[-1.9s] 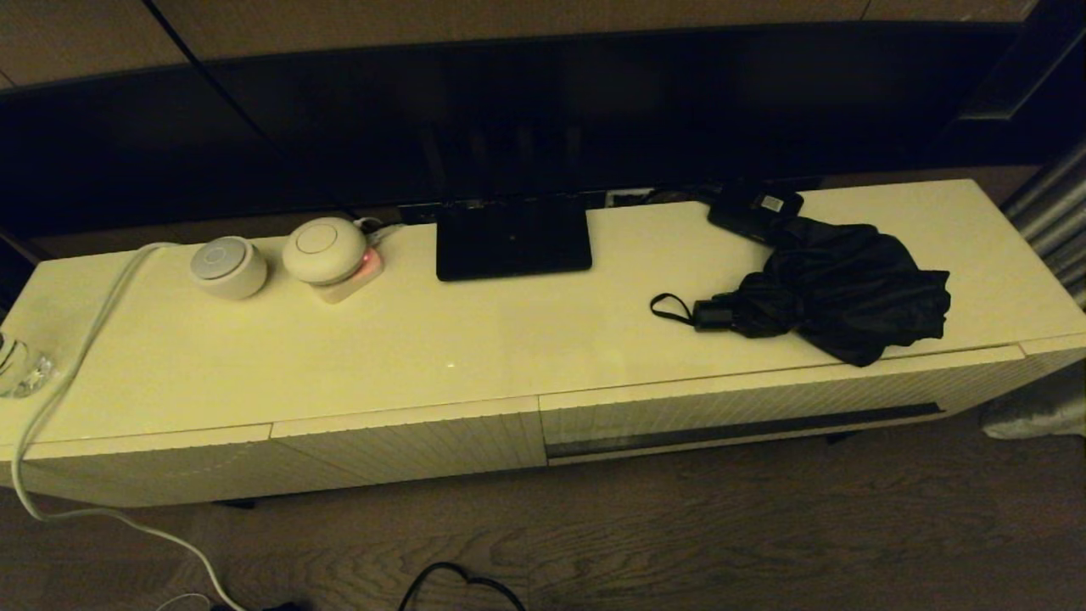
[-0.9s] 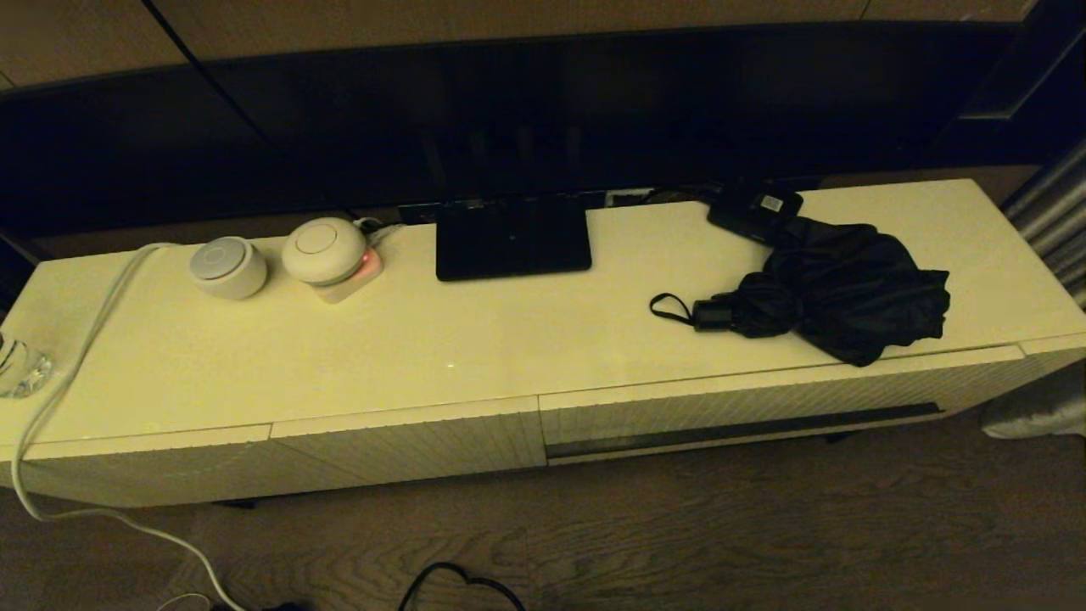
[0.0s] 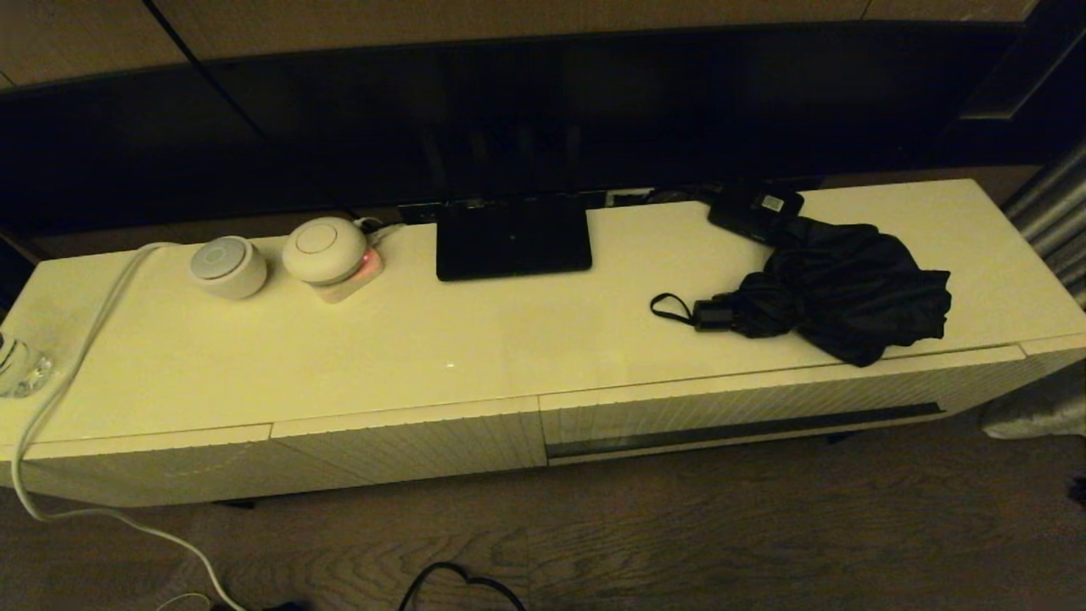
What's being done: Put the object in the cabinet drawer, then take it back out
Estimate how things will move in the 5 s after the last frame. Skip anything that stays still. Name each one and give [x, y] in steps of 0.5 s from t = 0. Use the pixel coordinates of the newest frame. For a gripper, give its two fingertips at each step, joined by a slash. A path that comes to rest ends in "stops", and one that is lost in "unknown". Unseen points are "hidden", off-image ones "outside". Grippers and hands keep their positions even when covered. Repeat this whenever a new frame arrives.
robot's right gripper: [1075, 485]/[1077, 483] [915, 472]/[915, 469] [855, 538]/[854, 535] [797, 524]/[796, 522] [769, 526]/[769, 524] [765, 545]/[753, 505] [763, 530]/[746, 465] [752, 503]/[738, 433] [741, 486]/[729, 417] [742, 497]/[730, 428] [753, 527]/[737, 451]

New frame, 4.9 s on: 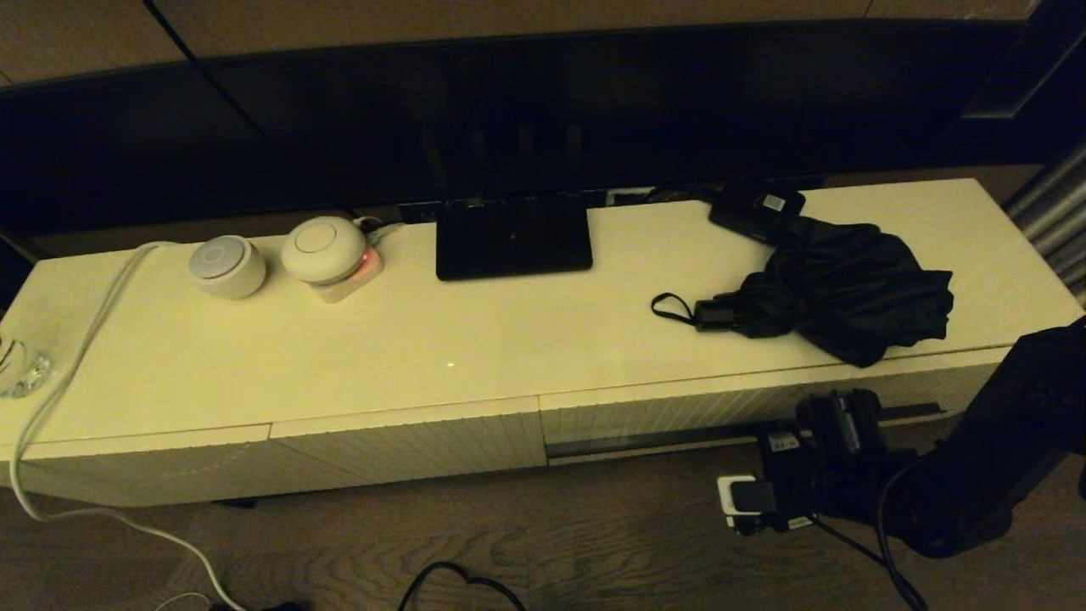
white cabinet drawer with ribbed front: [772, 404] [781, 421] [792, 446] stops
robot's right gripper: [752, 522]/[736, 448] [765, 567]/[743, 487] outside/[765, 542] outside/[771, 531] [818, 574]/[815, 558] [943, 541]/[943, 538] [1064, 548]/[1065, 545] [955, 505]/[956, 503] [852, 474]/[853, 474] [803, 440]/[805, 440] [782, 419]/[784, 418]

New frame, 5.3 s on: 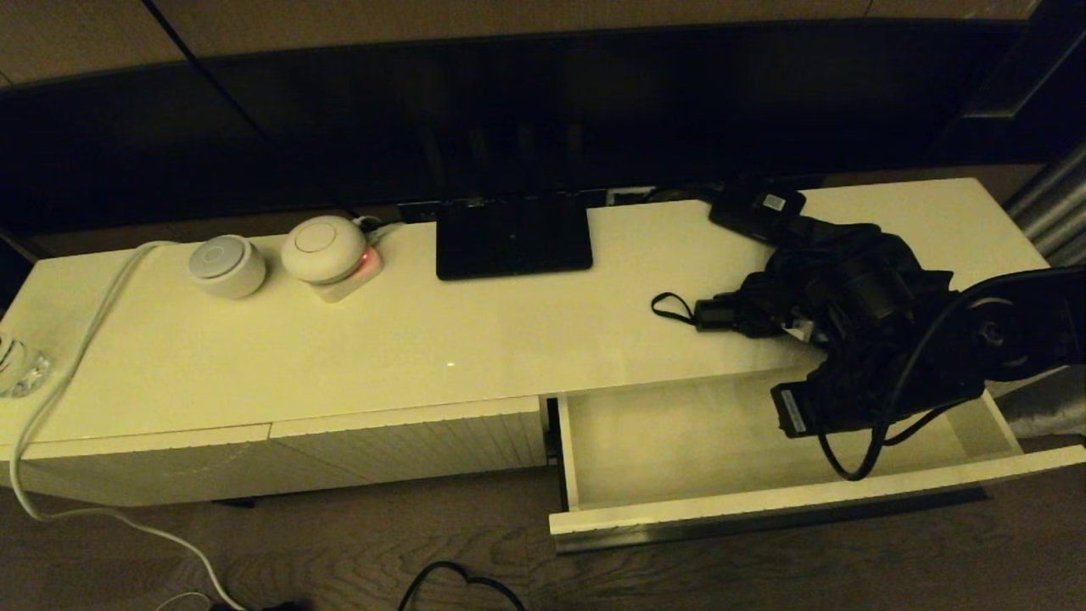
white cabinet drawer with ribbed front: [796, 451] [796, 451] [800, 461] [804, 472] [809, 486] stops
robot's right gripper: [781, 421]/[783, 421] [783, 441]/[784, 441] [796, 478]/[798, 477] [817, 518]/[818, 517] [828, 576]/[830, 576] [825, 573]/[827, 573] [856, 489]/[858, 488] [921, 421]/[922, 419] [847, 346]/[848, 344] [819, 384]/[818, 327] [809, 374]/[801, 293]

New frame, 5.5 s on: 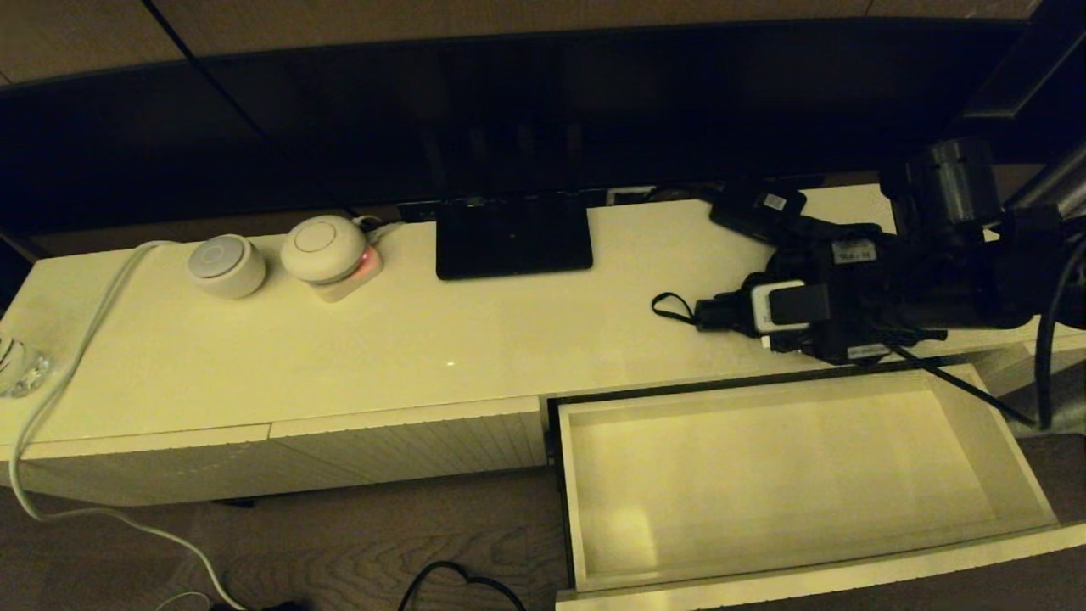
black folding umbrella: [831, 294] [829, 291] [827, 289] [826, 286] [842, 280] [859, 274] [917, 265] [966, 361] [929, 400] [874, 421] [847, 450]
robot's right gripper: [798, 348]/[789, 265] [784, 331]/[774, 249] [768, 324]/[760, 244] [769, 314]/[763, 265] [774, 319]/[769, 283] [807, 300]/[804, 261] [877, 300]/[876, 252] [941, 392]/[943, 335] [887, 450]/[888, 402] [810, 462]/[813, 421] [801, 486]/[802, 447]

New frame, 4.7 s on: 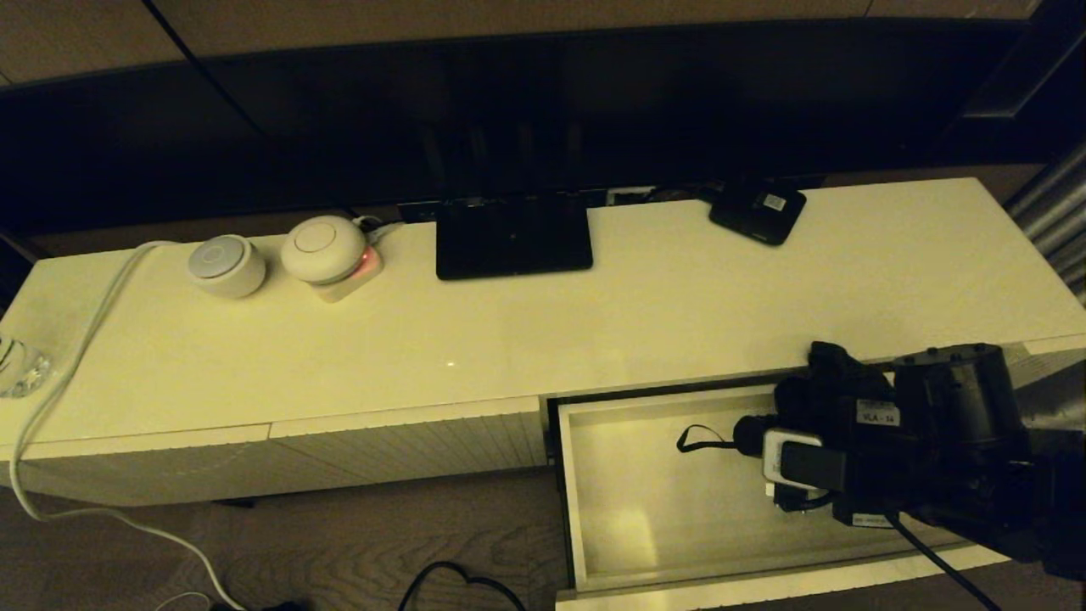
black folding umbrella: [855, 428] [843, 458] [837, 450] [814, 462] [814, 462] [814, 462] [814, 462] [814, 462] [814, 462] [804, 432] [788, 392]
white cabinet drawer with ribbed front: [811, 492] [811, 492] [811, 492] [811, 492] [811, 492] [811, 492] [811, 492] [811, 492] [811, 492] [803, 470] [790, 438]
robot's right gripper: [803, 461]/[806, 421] [801, 496]/[800, 458] [794, 478]/[795, 440] [801, 481]/[801, 417] [807, 447]/[820, 360] [909, 555]/[907, 489] outside outside outside [808, 552]/[808, 550] [776, 471]/[776, 469]

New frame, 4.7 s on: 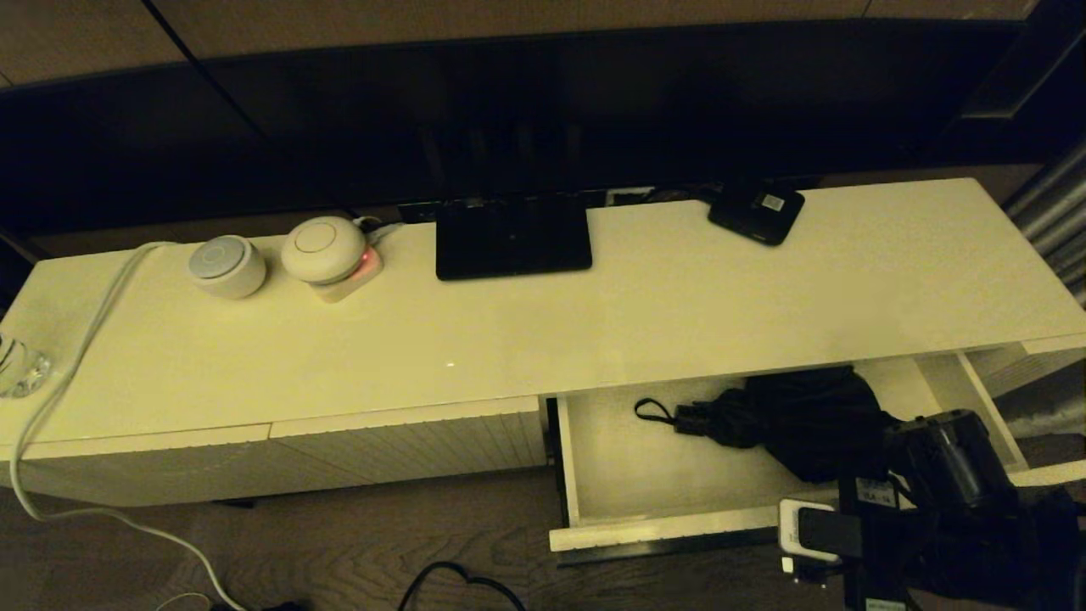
black folding umbrella: [798, 416] [783, 381] hidden hidden hidden hidden hidden hidden hidden hidden hidden
white cabinet drawer with ribbed front: [799, 458] [785, 428] [777, 411] [774, 406] stops
robot's right gripper: [799, 529]/[799, 527] [769, 461]/[769, 459] [746, 425]/[747, 423] [740, 407]/[740, 405] [757, 412]/[757, 411] [855, 541]/[855, 539] outside [817, 608]/[808, 541] [766, 574]/[758, 492] [758, 569]/[744, 483] [761, 542]/[743, 459]

